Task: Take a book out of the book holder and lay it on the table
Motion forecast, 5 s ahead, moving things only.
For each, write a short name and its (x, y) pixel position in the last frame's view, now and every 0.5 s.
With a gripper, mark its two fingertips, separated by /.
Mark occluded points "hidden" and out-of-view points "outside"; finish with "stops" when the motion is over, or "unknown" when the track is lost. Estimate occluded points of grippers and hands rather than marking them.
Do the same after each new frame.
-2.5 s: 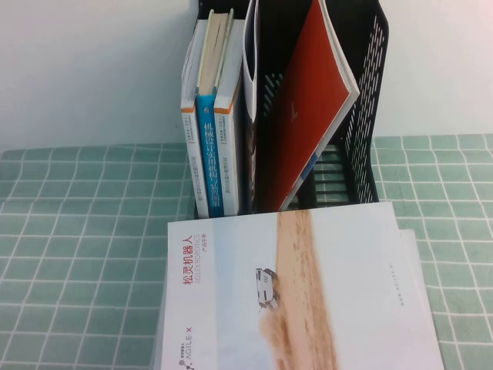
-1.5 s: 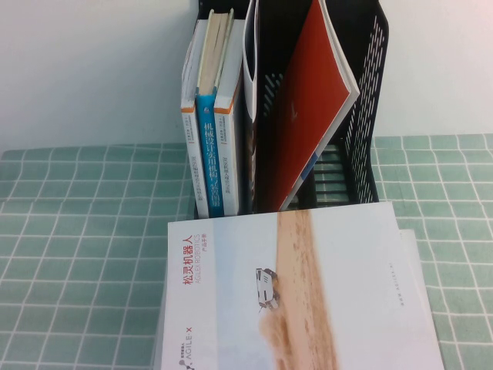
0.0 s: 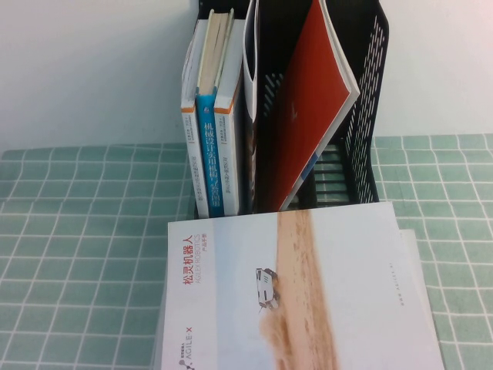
thin red book: (301, 105) (301, 105) (299, 105) (293, 104) (282, 102) (262, 100) stops
robot's left gripper: outside (94, 112)/(95, 112) (318, 141)/(318, 141) (363, 112)/(363, 112) (337, 103)/(337, 103) (334, 101)/(334, 101) (334, 103)/(334, 103) (333, 109)/(333, 109) stops
robot's right gripper: outside outside outside (481, 128)/(481, 128) (405, 165)/(408, 163) (329, 136)/(351, 121) (326, 148)/(344, 141) (308, 175)/(325, 165) (312, 153)/(334, 146) (286, 182)/(305, 169) (319, 131)/(337, 129)

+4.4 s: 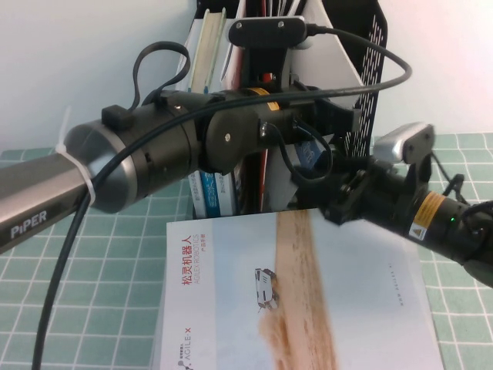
white AgileX brochure: (308, 105) (308, 106) (318, 106) (356, 66) (408, 76) (346, 257) (306, 272) (301, 288) stops
thin red book: (262, 100) (262, 100) (268, 100) (290, 103) (302, 106) stops
robot's left gripper: (332, 106)/(332, 106) (332, 108)/(332, 108) (329, 90)/(329, 90) outside (12, 11)/(13, 11) (31, 176)/(31, 176) (39, 188)/(39, 188) (41, 203)/(41, 203) outside outside (57, 324)/(57, 324)
robot's right gripper: (295, 172)/(315, 162) (315, 133)/(336, 131) (336, 121)/(336, 121) outside (399, 59)/(400, 57) (305, 244)/(306, 243) (237, 333)/(237, 332) outside/(209, 339) (224, 129)/(225, 124) outside outside

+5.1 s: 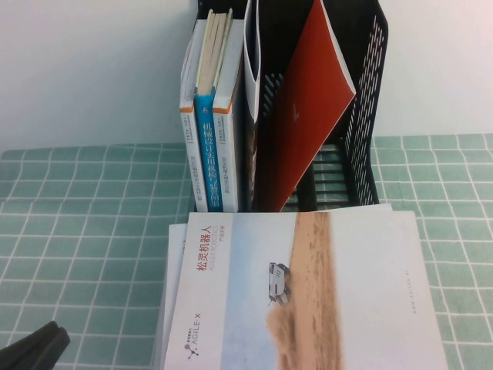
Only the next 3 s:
robot's left gripper: (65, 331)/(65, 332) (66, 332)/(66, 332) (33, 322)/(33, 322) outside outside stops

